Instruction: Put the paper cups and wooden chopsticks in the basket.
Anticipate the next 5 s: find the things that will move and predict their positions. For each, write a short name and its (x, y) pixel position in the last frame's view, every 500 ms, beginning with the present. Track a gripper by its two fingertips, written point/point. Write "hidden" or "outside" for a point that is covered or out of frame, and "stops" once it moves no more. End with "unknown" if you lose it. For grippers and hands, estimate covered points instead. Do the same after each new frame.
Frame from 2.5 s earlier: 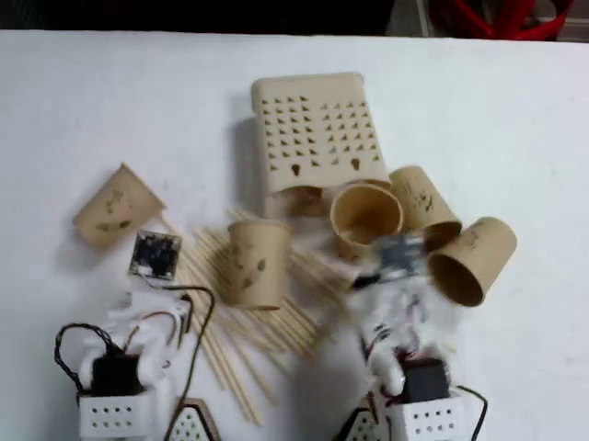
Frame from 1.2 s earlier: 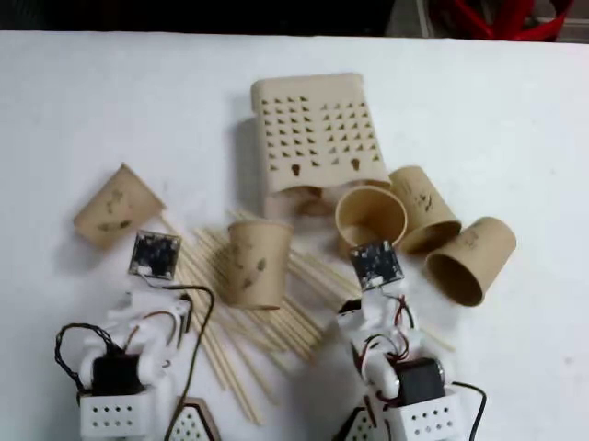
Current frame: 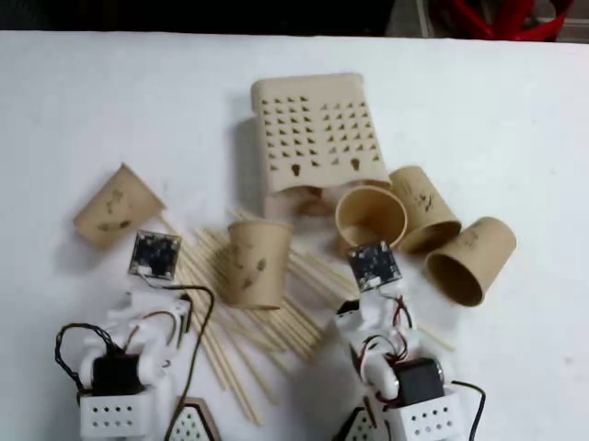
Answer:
beige plastic basket: (318, 144) (318, 144) (318, 144) (318, 144) (318, 144) (314, 139) (308, 133) (304, 123) (306, 125) (305, 122) (303, 118)
left gripper: (179, 296)/(187, 296) (171, 270)/(179, 269) (169, 259)/(177, 258) stops
right gripper: (341, 307)/(351, 302) (345, 303)/(354, 299) (402, 220)/(411, 217) (374, 153)/(389, 149) (311, 175)/(332, 163) (294, 176)/(312, 164) (291, 166)/(304, 156) (291, 141)/(301, 133) (297, 125)/(306, 117) (294, 118)/(303, 110) (289, 114)/(298, 105)

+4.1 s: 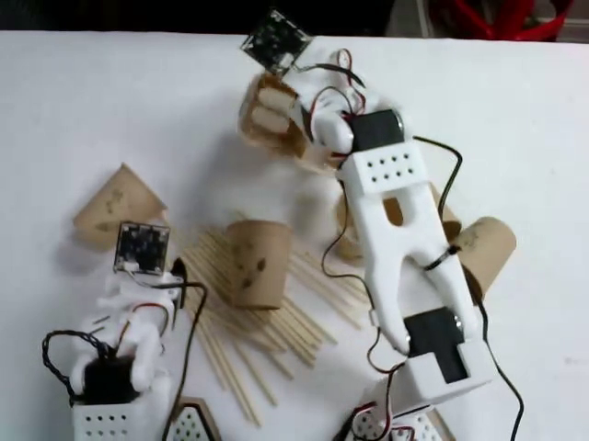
beige plastic basket: (306, 125) (304, 121) (309, 113) (328, 98) (327, 96) (325, 101) (323, 107) (311, 128) (303, 135) (297, 137) (291, 140)
right gripper: (298, 121)/(307, 114) (293, 117)/(302, 109) (294, 104)/(303, 96) (298, 79)/(319, 67) (280, 89)/(317, 70) (280, 100)/(315, 81) (279, 110)/(313, 92) (263, 128)/(298, 109) (293, 156)/(334, 139) (336, 186)/(383, 172) (378, 217)/(432, 205)

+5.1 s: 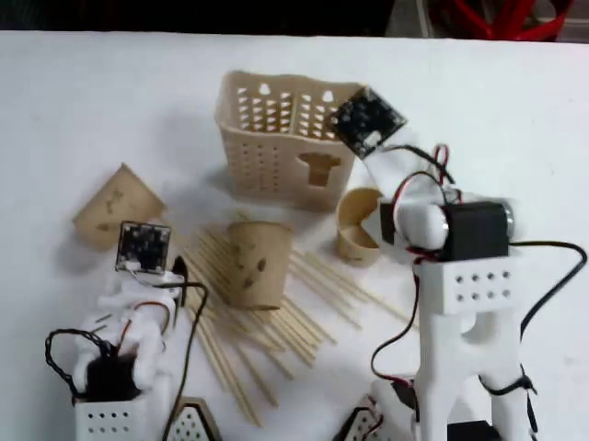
brown paper cup: (370, 224) (368, 226) (366, 228) (379, 243) (386, 225) (357, 156) (301, 87) (306, 81) (328, 99) (325, 124) (325, 124)
right gripper: (387, 223)/(442, 211) (387, 221)/(422, 213) (387, 219)/(402, 214) (406, 228)/(415, 223) (415, 205)/(426, 199) (395, 126)/(410, 121) (334, 62)/(349, 57) (334, 61)/(347, 57) (355, 80)/(373, 76) (370, 113)/(409, 105) (418, 186)/(461, 178)

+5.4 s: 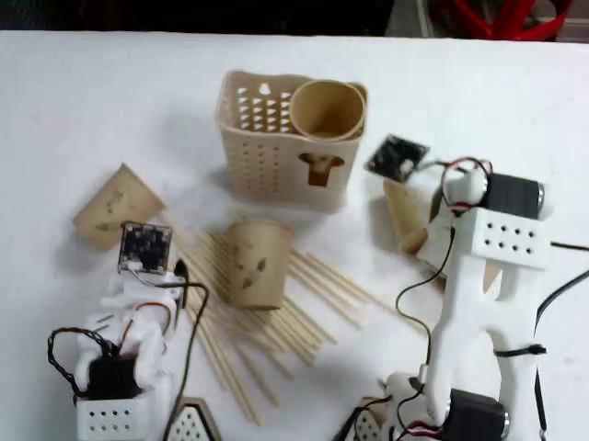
brown paper cup: (472, 261) (473, 260) (477, 257) (486, 247) (498, 220) (459, 157) (396, 95) (347, 72) (328, 91) (327, 114) (326, 117)
right gripper: (439, 257)/(480, 253) (456, 273)/(487, 272) (475, 262)/(489, 261) (501, 244)/(513, 244) (528, 203)/(540, 201) (498, 134)/(512, 133) (437, 73)/(452, 73) (383, 50)/(396, 51) (359, 72)/(373, 71) (358, 107)/(380, 102) (382, 159)/(429, 149)

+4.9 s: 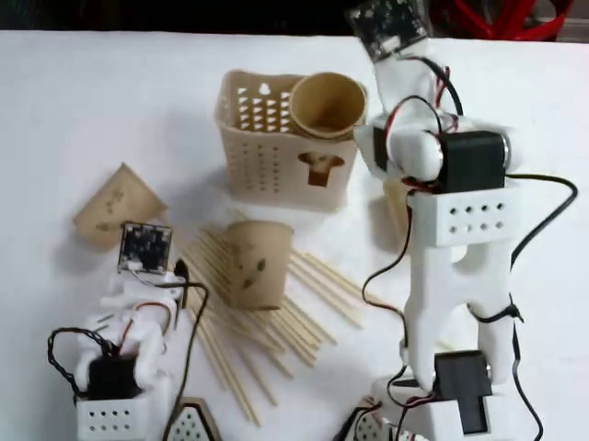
brown paper cup: (421, 209) (421, 209) (420, 209) (419, 209) (418, 209) (414, 209) (408, 218) (407, 220) (397, 223) (401, 225) (422, 215)
right gripper: (373, 145)/(420, 134) (420, 215)/(465, 208) (424, 221)/(458, 215) (428, 228)/(452, 222) (433, 234)/(445, 230) (435, 228)/(449, 224) (438, 227)/(461, 226) (422, 244)/(451, 241) (411, 245)/(432, 240) (423, 232)/(433, 227) (447, 209)/(458, 207)

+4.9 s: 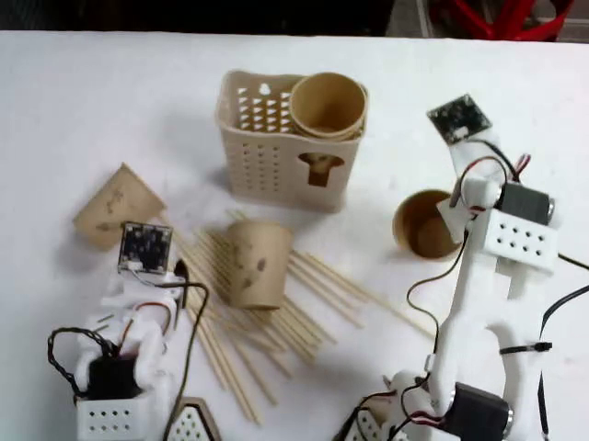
brown paper cup: (428, 224) (400, 179) (371, 133) (339, 95) (319, 87) (314, 80) (317, 85) (321, 97) (324, 103) (326, 108) (327, 109)
left gripper: (174, 260)/(181, 259) (174, 260)/(181, 259) (174, 260)/(181, 259) (174, 260)/(181, 259) (174, 260)/(181, 259) (174, 260)/(181, 259) (174, 260)/(181, 259) (169, 258)/(176, 257) (157, 252)/(164, 251) (144, 246)/(152, 246) (142, 245)/(149, 244)
right gripper: (451, 220)/(462, 218) (430, 165)/(443, 162) (409, 110)/(423, 107) (379, 66)/(393, 63) (352, 63)/(366, 60) (345, 58)/(358, 54) (347, 69)/(368, 63) (340, 107)/(371, 96) (316, 156)/(349, 139) (291, 204)/(327, 182) (248, 261)/(278, 235)

